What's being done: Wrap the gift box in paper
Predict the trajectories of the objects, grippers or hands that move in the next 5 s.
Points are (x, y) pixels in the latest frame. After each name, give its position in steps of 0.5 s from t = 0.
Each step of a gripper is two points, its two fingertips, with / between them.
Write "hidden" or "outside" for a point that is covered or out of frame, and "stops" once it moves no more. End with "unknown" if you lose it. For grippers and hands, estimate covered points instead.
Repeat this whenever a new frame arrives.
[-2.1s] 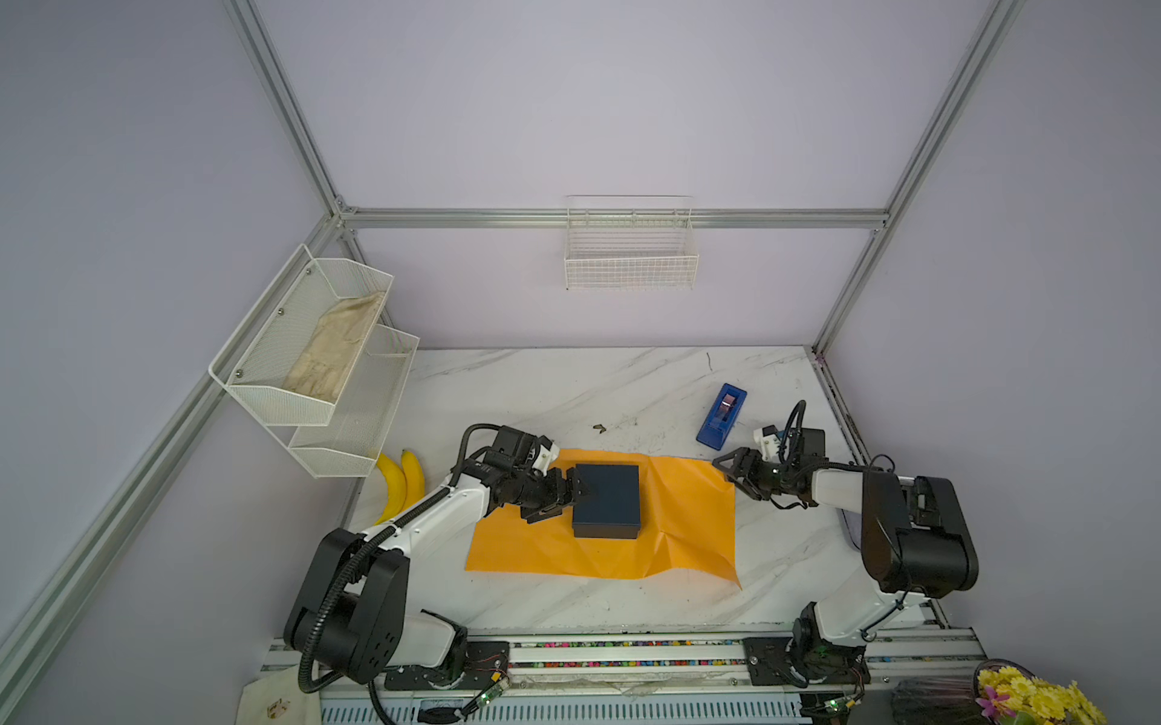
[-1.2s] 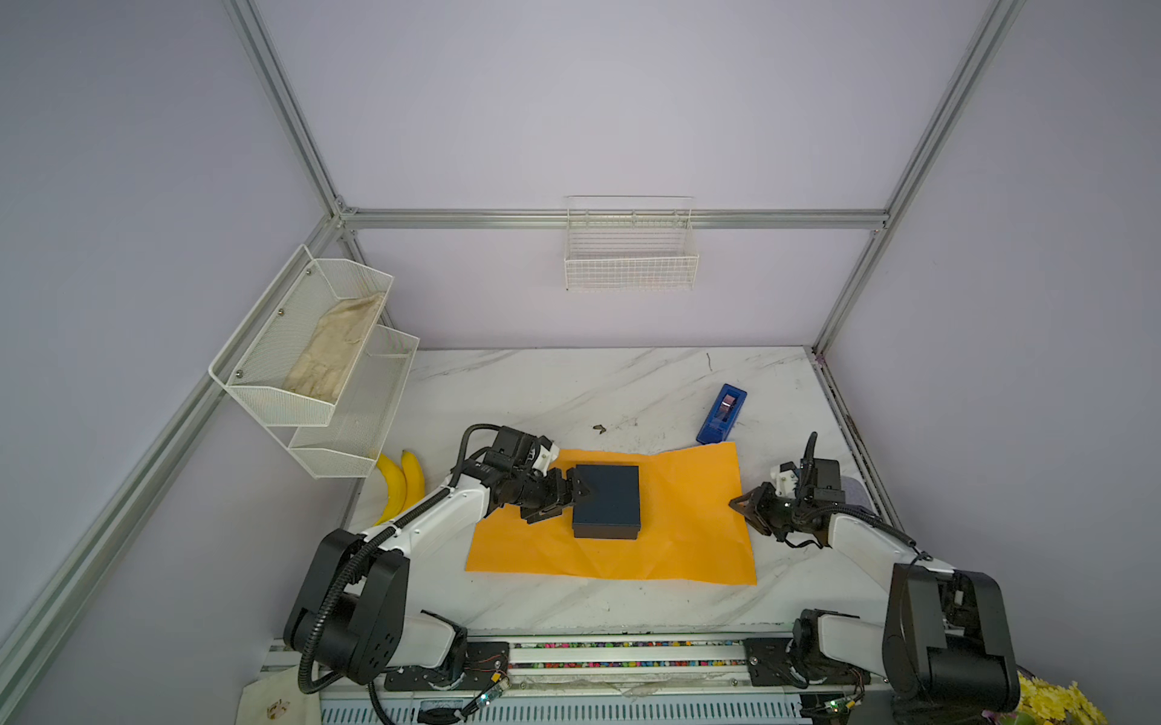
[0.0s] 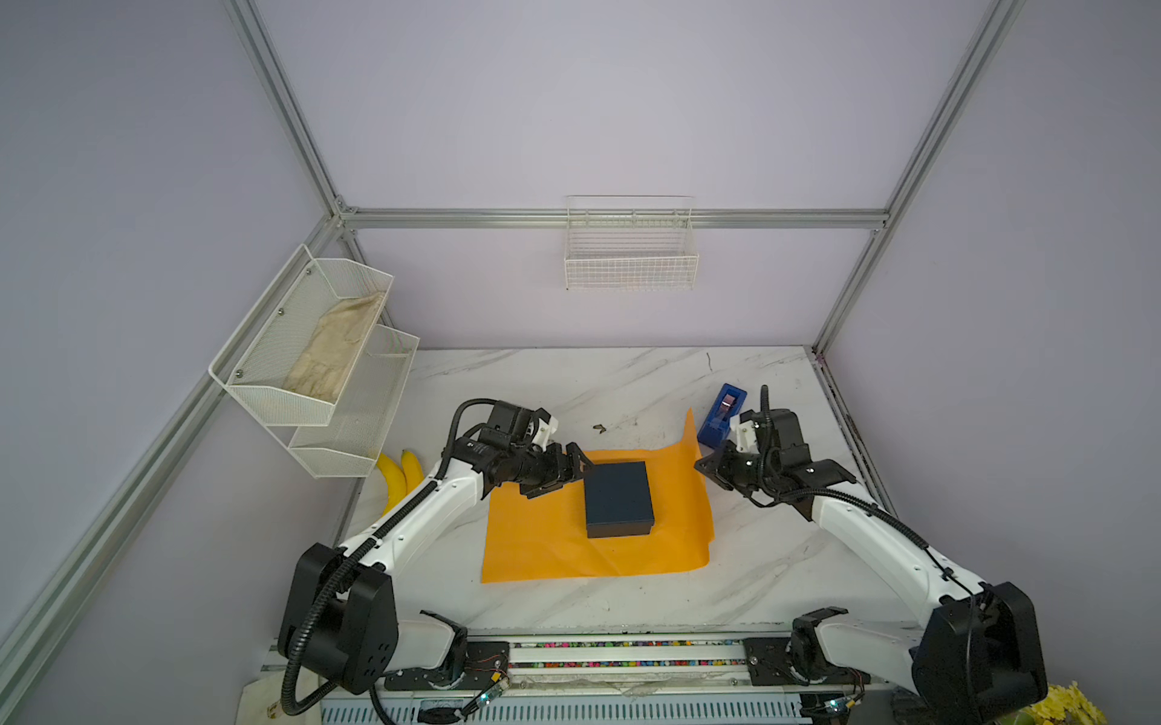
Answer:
orange wrapping paper: (600, 511) (589, 512) (577, 513) (576, 513) (575, 513) (574, 512) (574, 511) (573, 511) (574, 511) (579, 509) (593, 507)
robot's left gripper: (564, 482)/(595, 469) (589, 465)/(618, 453) (595, 466)/(611, 458) (607, 446)/(614, 443) (602, 450)/(603, 449) (594, 454)/(594, 454) (577, 459)/(589, 456) (562, 492)/(582, 484) (579, 497)/(585, 494) (588, 494)/(589, 494) (604, 495)/(604, 495)
robot's right gripper: (694, 465)/(694, 465) (619, 475)/(619, 475) (601, 476)/(601, 477) (596, 477)/(597, 478) (588, 471)/(602, 477) (607, 470)/(618, 475) (606, 489)/(616, 493) (605, 489)/(614, 493) (605, 489)/(615, 493) (609, 489)/(620, 493) (635, 463)/(644, 469)

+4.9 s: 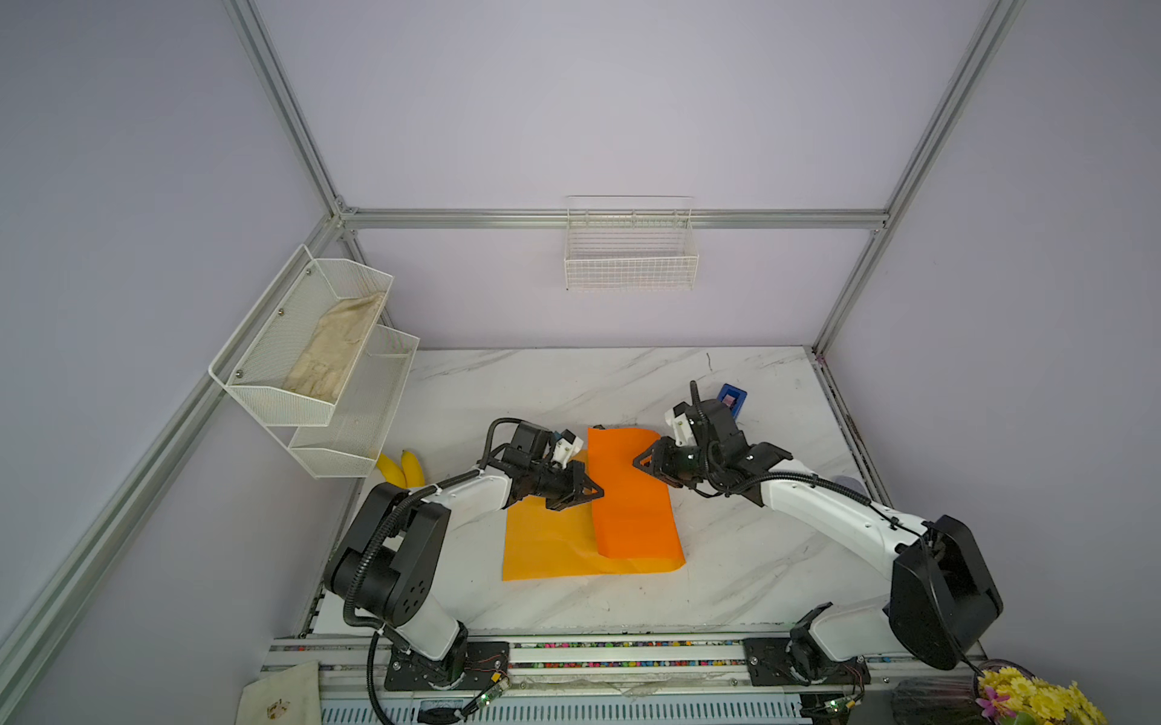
robot's left gripper: (603, 495)/(603, 494) (604, 494)/(604, 493) (598, 495)/(603, 493) (573, 510)/(583, 507) (598, 518)/(603, 517) (596, 533)/(600, 532) (538, 510)/(551, 505) (499, 516)/(522, 506) (525, 511)/(546, 498) (516, 532)/(540, 515) (501, 568)/(533, 541)

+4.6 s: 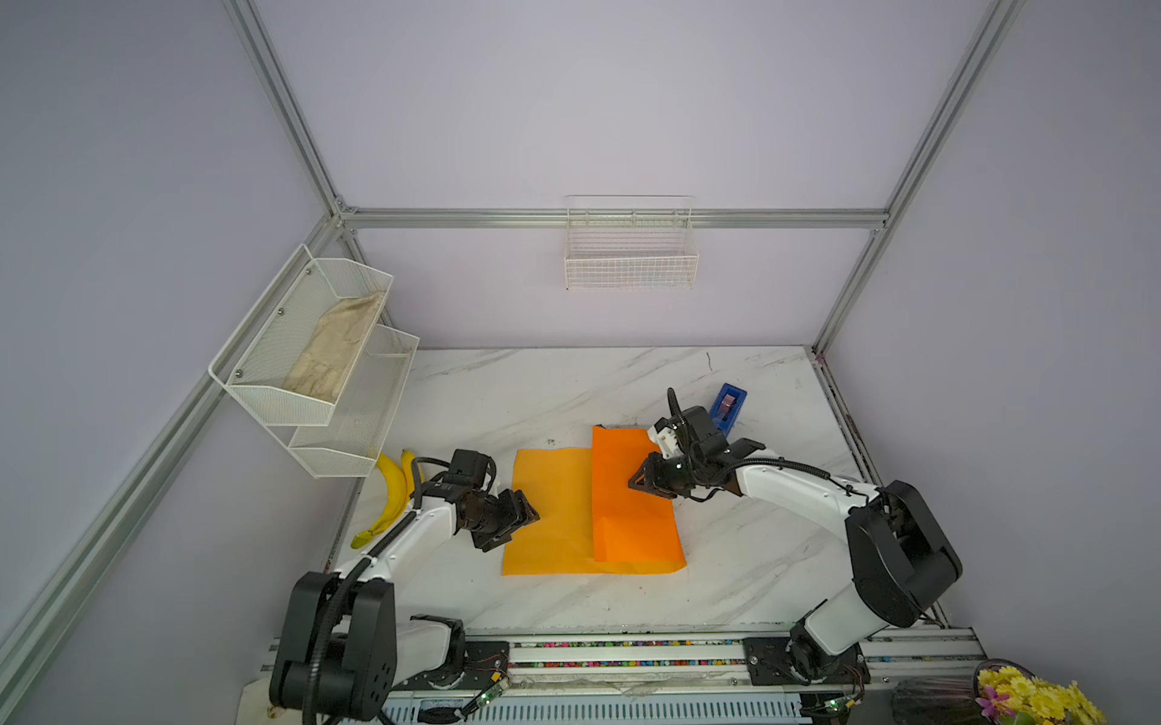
orange wrapping paper: (593, 506) (594, 505) (595, 504) (596, 503) (598, 501) (596, 503) (599, 500) (609, 497) (619, 498) stops
robot's left gripper: (512, 537)/(538, 518) (507, 565)/(537, 538) (514, 546)/(541, 521) (521, 509)/(530, 502) (520, 510)/(529, 503) (516, 511)/(522, 507) (521, 493)/(522, 492) (549, 490)/(549, 490) (567, 476)/(568, 476) (592, 477)/(593, 476) (613, 490)/(613, 490)

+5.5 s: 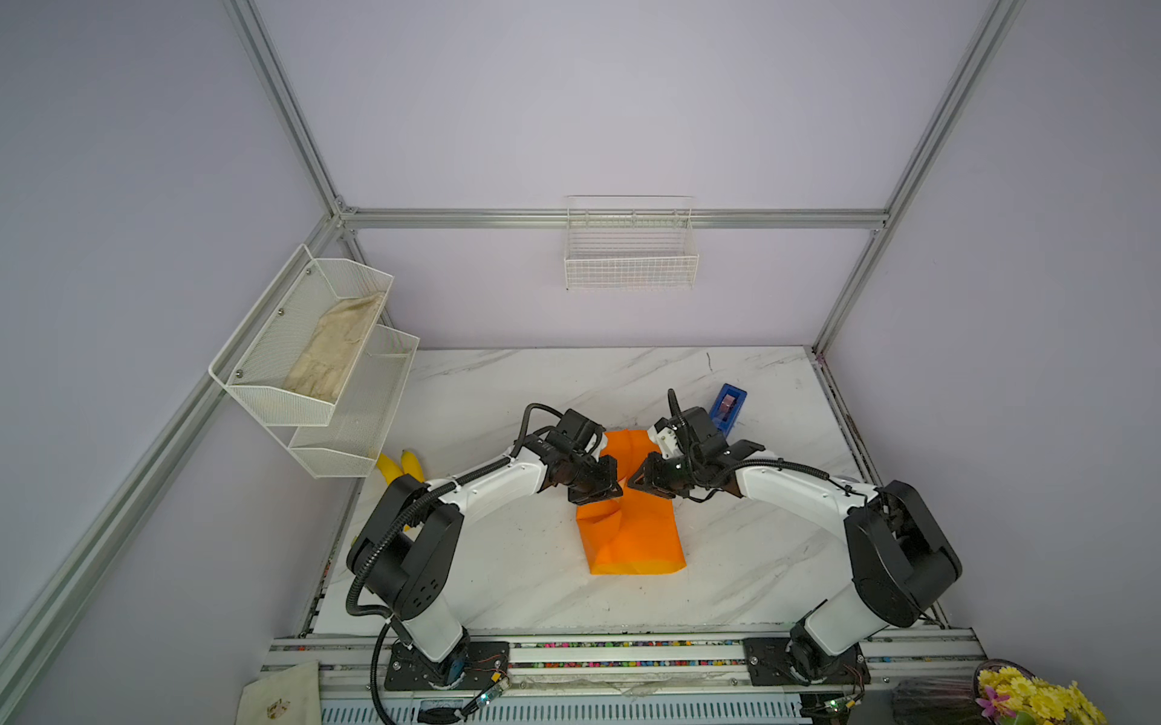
robot's left gripper: (622, 493)/(622, 493) (621, 494)/(622, 493) (620, 493)/(621, 493) (624, 482)/(624, 482) (627, 492)/(627, 491) (628, 491)/(628, 490) (634, 482)/(635, 482) (641, 495)/(642, 494) (643, 493)/(655, 490) (647, 494)/(651, 493) (633, 493)/(638, 492)
robot's right gripper: (629, 484)/(636, 487) (653, 468)/(671, 475) (647, 490)/(661, 494) (635, 492)/(648, 497) (632, 492)/(644, 498) (635, 494)/(655, 503) (641, 496)/(660, 504) (642, 497)/(658, 504) (663, 481)/(679, 490) (647, 480)/(662, 489) (650, 490)/(657, 495)

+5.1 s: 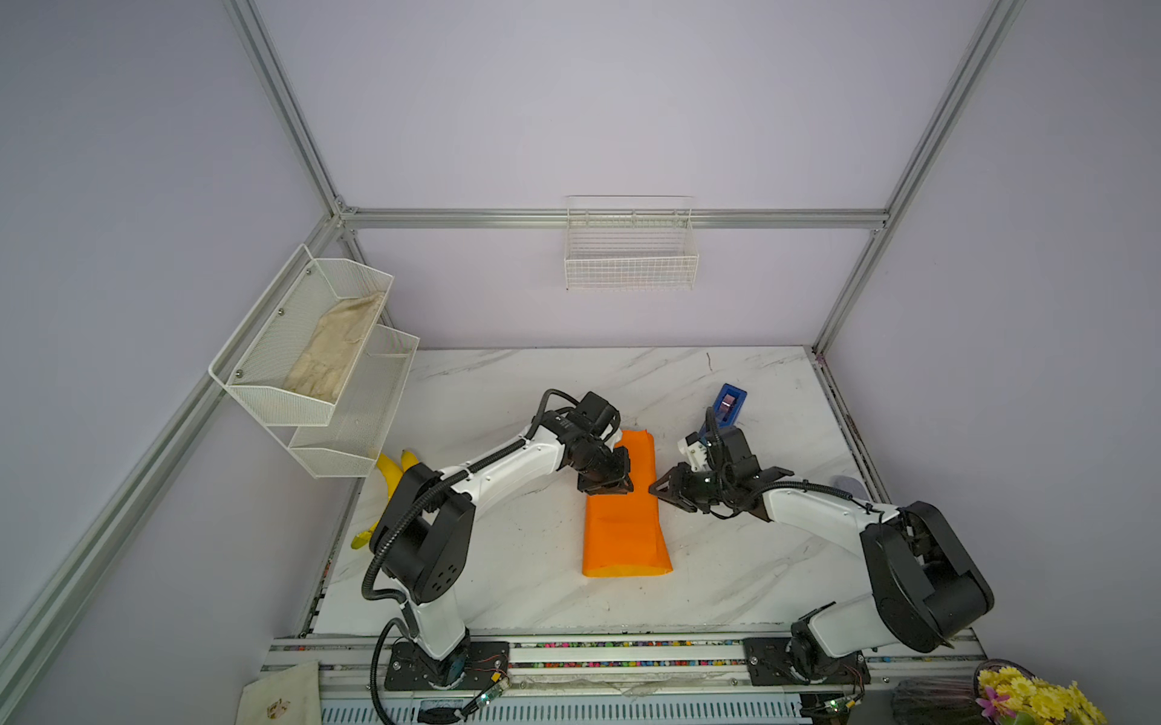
robot's right gripper: (649, 491)/(656, 496) (644, 498)/(651, 504) (649, 489)/(661, 497) (648, 471)/(658, 477) (639, 448)/(645, 451) (641, 447)/(641, 447) (641, 446)/(641, 446) (642, 444)/(643, 444) (643, 439)/(643, 439) (645, 444)/(647, 444) (649, 464)/(666, 472)

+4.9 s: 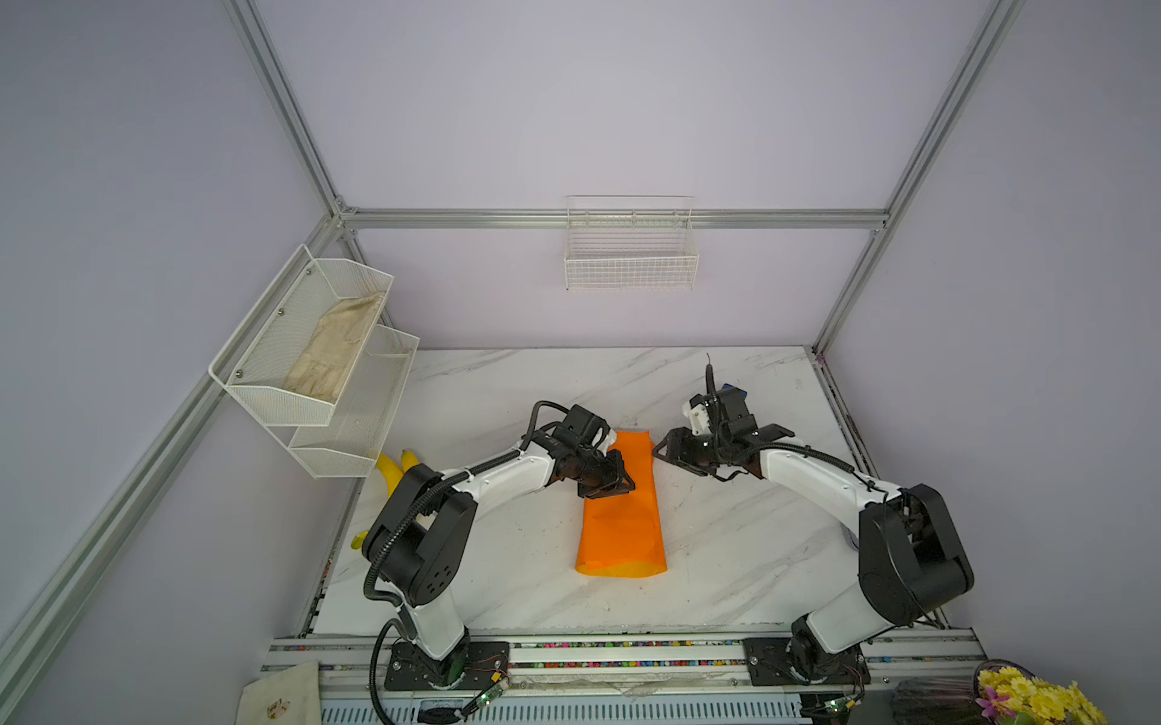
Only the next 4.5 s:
robot's right gripper: (652, 454)/(669, 461) (641, 492)/(650, 496) (640, 490)/(650, 495) (688, 418)/(699, 426) (730, 410)/(736, 421) (720, 413)/(721, 419) (719, 413)/(719, 413) (711, 418)/(711, 418) (707, 453)/(707, 453) (727, 466)/(727, 466)

